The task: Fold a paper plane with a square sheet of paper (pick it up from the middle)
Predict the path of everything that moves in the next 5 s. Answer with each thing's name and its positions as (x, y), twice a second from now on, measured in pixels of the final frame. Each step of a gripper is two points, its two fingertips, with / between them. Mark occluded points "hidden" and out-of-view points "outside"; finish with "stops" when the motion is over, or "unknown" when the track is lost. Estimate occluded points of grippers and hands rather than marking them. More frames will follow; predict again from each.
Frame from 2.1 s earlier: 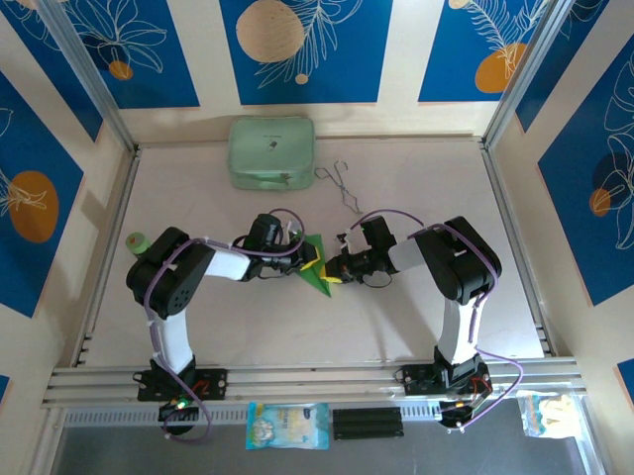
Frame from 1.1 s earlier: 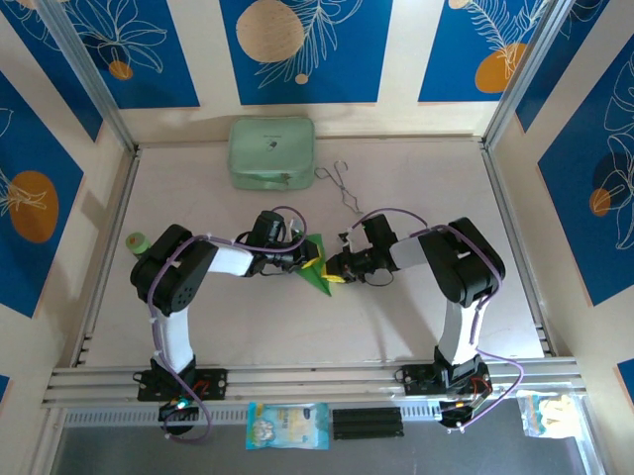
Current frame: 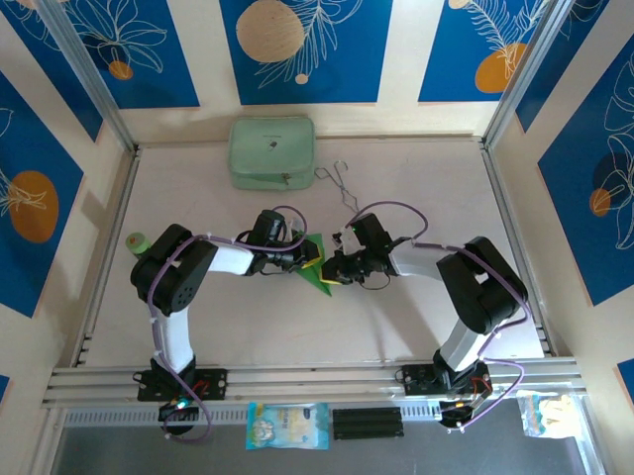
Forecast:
robot's right gripper: (322, 277)/(324, 277) (322, 280)/(324, 281) (324, 281)/(325, 281) (325, 281)/(327, 282) (327, 281)/(328, 282) (328, 282)/(330, 282) (334, 286)/(335, 286) (334, 286)/(336, 286) (328, 280)/(330, 280) stops

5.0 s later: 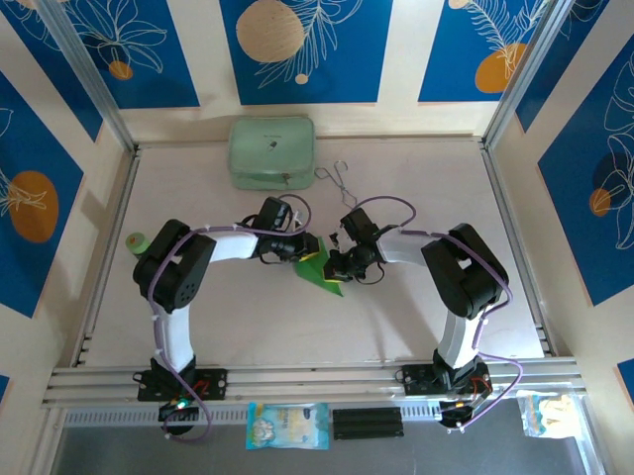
robot's right gripper: (328, 278)/(328, 278) (328, 278)/(328, 278) (330, 280)/(331, 281) (338, 291)/(339, 292) (339, 292)/(340, 293) (342, 296)/(343, 297) (333, 278)/(334, 278) (331, 284)/(331, 284) (347, 300)/(347, 300) (336, 277)/(336, 277) (335, 283)/(335, 283)

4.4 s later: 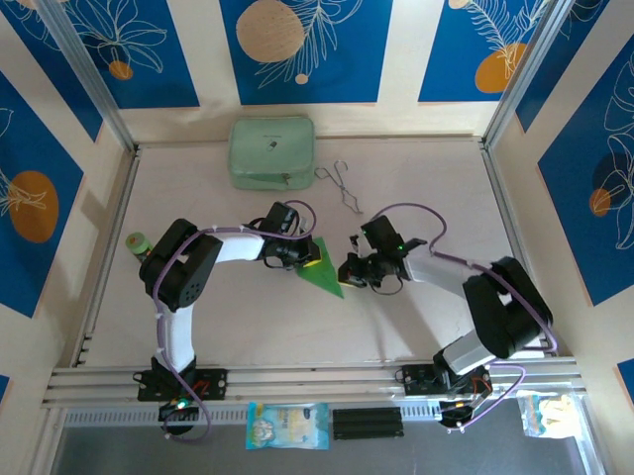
robot's left gripper: (317, 260)/(319, 259) (318, 259)/(320, 258) (325, 264)/(326, 264) (326, 272)/(327, 272) (320, 268)/(322, 267) (302, 249)/(304, 248) (292, 240)/(295, 239) (270, 221)/(277, 218) (260, 240)/(277, 228) (262, 255)/(282, 237) (264, 258)/(284, 240)
robot's right gripper: (340, 281)/(340, 281) (335, 283)/(335, 283) (335, 282)/(335, 282) (335, 282)/(335, 282) (335, 282)/(335, 282) (334, 280)/(334, 280) (334, 279)/(334, 279) (335, 282)/(337, 282) (329, 257)/(341, 262) (325, 253)/(334, 256) (322, 253)/(324, 254)

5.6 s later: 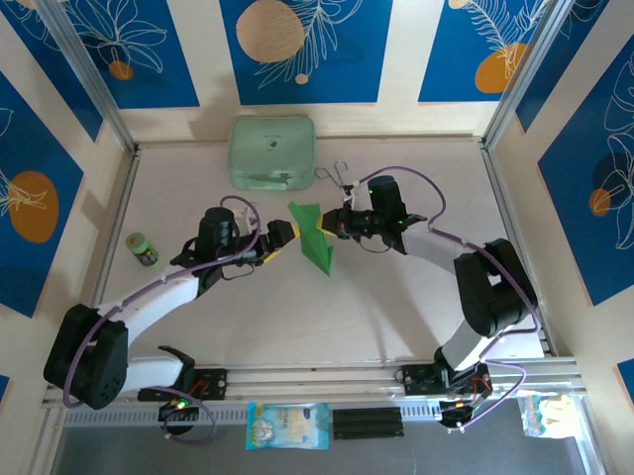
green folded paper: (313, 235) (304, 227) (302, 225) (305, 227) (292, 230) (273, 234) (266, 239) (277, 246) (282, 249) stops
robot's left gripper: (281, 247)/(298, 233) (304, 235)/(312, 228) (309, 227)/(313, 222) (311, 230)/(313, 227) (307, 232)/(309, 231) (280, 232)/(283, 232) (275, 242)/(276, 243) (278, 249)/(282, 252) (292, 255)/(306, 261) (285, 253)/(305, 253) (272, 256)/(290, 253)
robot's right gripper: (318, 225)/(318, 226) (313, 214)/(313, 214) (314, 216)/(314, 216) (315, 215)/(315, 217) (331, 208)/(339, 218) (358, 214)/(375, 226) (370, 218)/(388, 231) (370, 219)/(388, 232) (373, 221)/(391, 234) (371, 224)/(389, 238) (354, 226)/(373, 239)

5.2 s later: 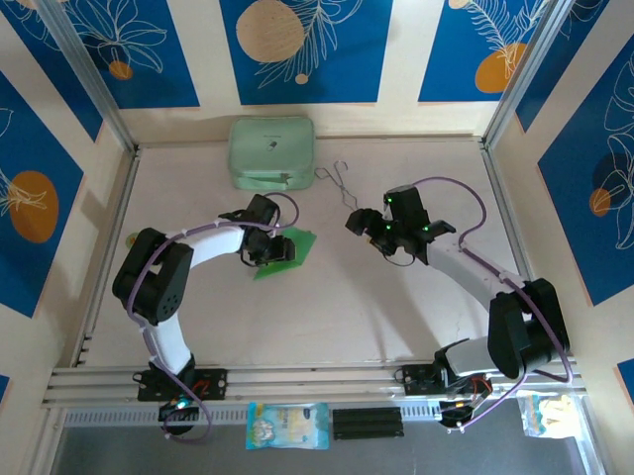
green folded paper: (285, 250) (303, 257) (313, 261) (312, 261) (312, 261) (312, 261) (312, 261) (311, 261) (310, 261) (311, 260) (325, 255)
robot's left gripper: (275, 259)/(290, 257) (301, 270)/(314, 266) (303, 266)/(311, 263) (300, 273)/(304, 272) (298, 276)/(300, 275) (298, 276)/(300, 275) (299, 276)/(301, 275) (299, 276)/(300, 275) (298, 276)/(300, 275) (291, 274)/(300, 272) (302, 259)/(320, 265)
robot's right gripper: (351, 225)/(370, 238) (352, 225)/(370, 238) (350, 245)/(367, 258) (337, 253)/(354, 266) (327, 266)/(340, 276) (325, 272)/(334, 280) (324, 270)/(331, 276) (322, 269)/(326, 273) (320, 264)/(324, 267) (325, 266)/(325, 266) (340, 255)/(340, 255)

